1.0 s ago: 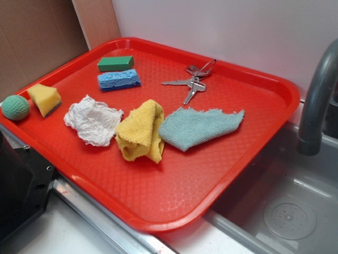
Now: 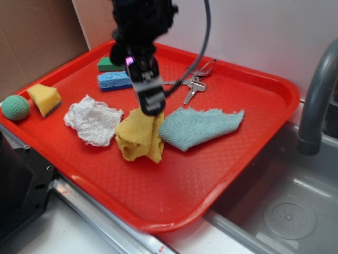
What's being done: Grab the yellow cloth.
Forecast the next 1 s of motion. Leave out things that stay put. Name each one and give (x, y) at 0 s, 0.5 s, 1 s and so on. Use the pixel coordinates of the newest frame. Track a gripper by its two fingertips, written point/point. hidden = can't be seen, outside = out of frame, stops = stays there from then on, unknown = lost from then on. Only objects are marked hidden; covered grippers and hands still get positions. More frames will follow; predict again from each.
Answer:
robot's right gripper: (138, 71)/(152, 96) (124, 107)/(146, 128) (137, 130)/(150, 145)

